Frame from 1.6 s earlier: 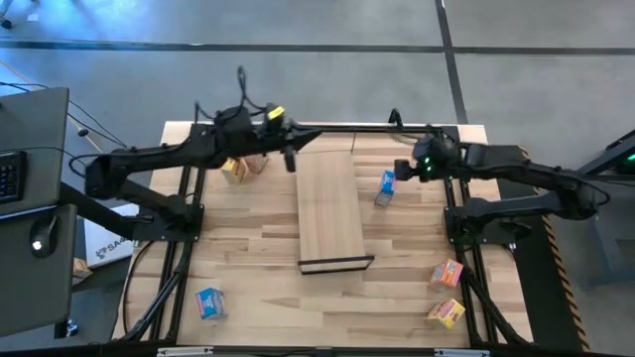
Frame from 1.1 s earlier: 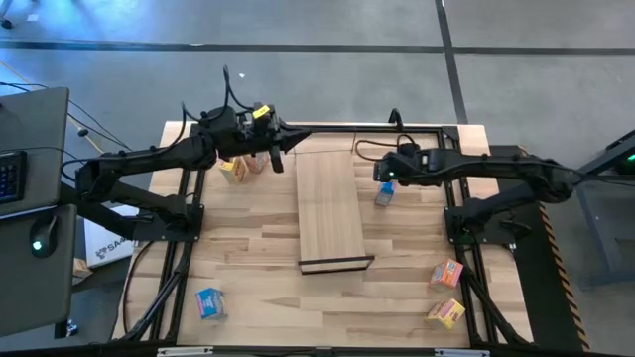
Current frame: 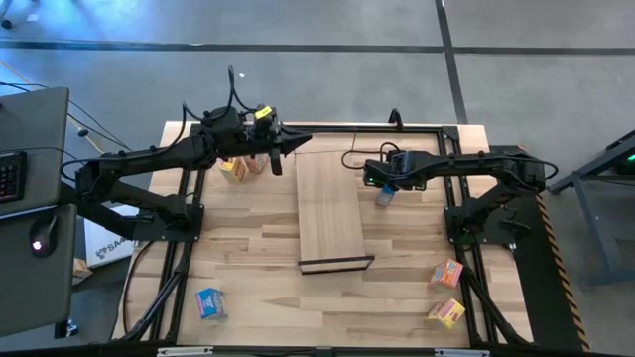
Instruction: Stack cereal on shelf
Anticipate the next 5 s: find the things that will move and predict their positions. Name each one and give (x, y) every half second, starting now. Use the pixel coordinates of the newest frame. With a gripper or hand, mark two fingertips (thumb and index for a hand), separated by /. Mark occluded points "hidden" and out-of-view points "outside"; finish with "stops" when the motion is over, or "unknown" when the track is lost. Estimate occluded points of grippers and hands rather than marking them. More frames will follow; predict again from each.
blue cereal box: (386, 187) (375, 168) (354, 158) (349, 157) stops
robot's left gripper: (312, 135)/(312, 135) (304, 127)/(304, 127) (301, 123)/(301, 123) (301, 123)/(301, 123) (301, 123)/(301, 123) (301, 125)/(301, 125) (301, 125)/(301, 125) (302, 130)/(302, 130) (306, 158)/(306, 158) (304, 150)/(304, 152) (301, 141)/(302, 155)
robot's right gripper: (382, 181)/(395, 182) (371, 163)/(381, 161) (346, 149)/(355, 146) (343, 150)/(352, 149) (342, 149)/(353, 148) (341, 150)/(355, 148) (347, 144)/(361, 141) (376, 168)/(388, 160) (368, 174)/(372, 165) (368, 169)/(372, 161) (369, 164)/(373, 159)

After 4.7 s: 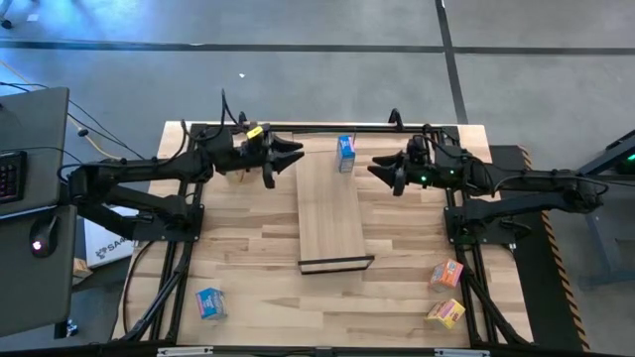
blue cereal box: (211, 303) (211, 303) (211, 303) (211, 303) (211, 303) (211, 303) (211, 303) (210, 303) (226, 282) (266, 231) (306, 181)
robot's left gripper: (303, 146)/(304, 153) (300, 134)/(302, 149) (292, 186)/(284, 208) (238, 265)/(220, 281) (210, 298)/(190, 309) (217, 297)/(197, 308) (220, 297)/(202, 308) (223, 300)/(205, 309) (220, 299)/(210, 305) (226, 231)/(221, 243) (299, 167)/(305, 175)

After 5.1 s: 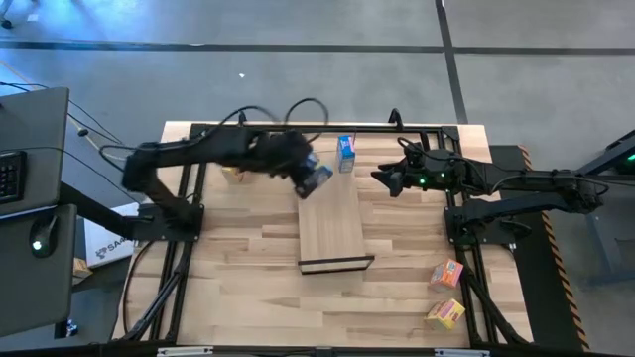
blue cereal box: (314, 171) (311, 157) (315, 158) (316, 156) (317, 157) (319, 158) (319, 161) stops
robot's left gripper: (306, 164)/(312, 172) (302, 153)/(312, 155) (311, 154)/(320, 154) (309, 156)/(318, 156) (310, 156)/(319, 156) (311, 158)/(320, 159) (309, 157)/(322, 158) (311, 154)/(324, 155) (304, 135)/(316, 139) (295, 185)/(295, 185) (311, 190)/(311, 190)

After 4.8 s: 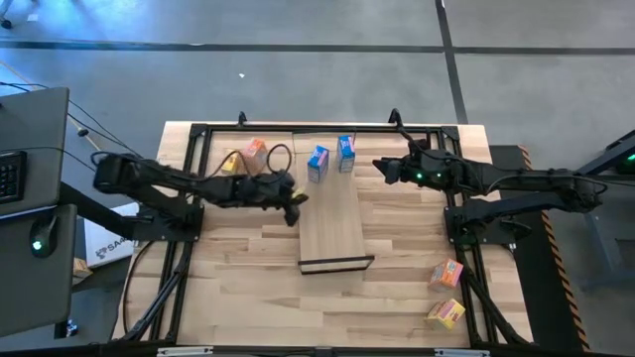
red multipack of boxes: hidden hidden hidden hidden hidden hidden hidden hidden hidden (156, 2) (25, 72)
hand on the right: outside outside outside outside outside outside outside outside outside (169, 1)/(160, 14) (45, 60)/(33, 81)
robot's left gripper: (308, 198)/(308, 198) (316, 184)/(316, 184) (329, 178)/(329, 178) (333, 169)/(333, 169) (333, 172)/(333, 172) (312, 166)/(312, 166) stops
robot's right gripper: (373, 161)/(381, 159) (363, 172)/(371, 170) (363, 171)/(370, 169) (362, 171)/(370, 168) (362, 173)/(369, 170) (399, 236)/(410, 236) (438, 258)/(454, 259) (444, 273)/(461, 272) (444, 269)/(461, 268) (439, 274)/(458, 270) (447, 277)/(468, 274)

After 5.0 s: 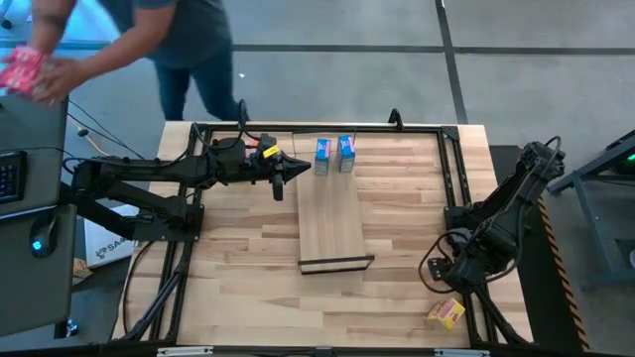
orange cereal box: (446, 275) (445, 274) (444, 274) (444, 275) (444, 274) (443, 272) (442, 268) (440, 267) (422, 224) (395, 192) (361, 179)
red multipack of boxes: (25, 72) (22, 99) (21, 106) stops
hand on the left: (20, 54)/(6, 67) (12, 79)/(3, 95) (43, 73)/(33, 84) outside outside outside outside outside outside outside outside
hand on the right: (45, 60)/(33, 81) (30, 80)/(25, 100) (104, 45)/(114, 62) (163, 11)/(174, 20) outside outside outside outside outside outside outside
robot's left gripper: (311, 165)/(311, 165) (311, 163)/(311, 163) (310, 156)/(310, 156) (311, 167)/(311, 167) (311, 167)/(311, 167) (312, 169)/(312, 169) (311, 168)/(311, 168) (311, 168)/(311, 168) (296, 153)/(296, 153) (267, 133)/(267, 133) (270, 136)/(270, 136)
robot's right gripper: (447, 277)/(468, 274) (438, 268)/(456, 267) (443, 274)/(462, 271) (451, 279)/(471, 276) (457, 279)/(477, 276) (446, 271)/(466, 269) (436, 270)/(456, 269) (437, 272)/(454, 272) (442, 247)/(449, 247) (395, 191)/(401, 192) (362, 179)/(369, 179)

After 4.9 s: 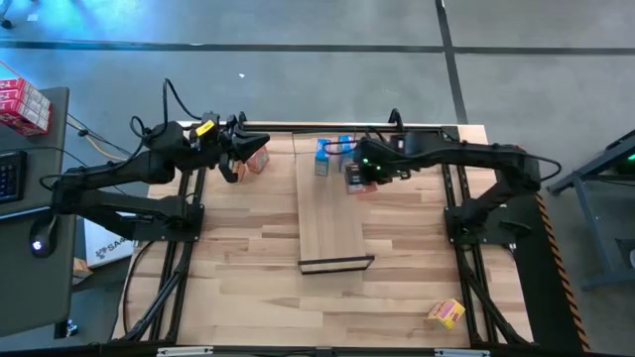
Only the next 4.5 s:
robot's right gripper: (362, 180)/(369, 179) (358, 177)/(364, 176) (357, 180)/(363, 179) (354, 179)/(364, 178) (347, 179)/(359, 179) (349, 177)/(361, 176) (355, 179)/(365, 176) (347, 179)/(358, 176) (351, 178)/(361, 176) (354, 178)/(364, 174)

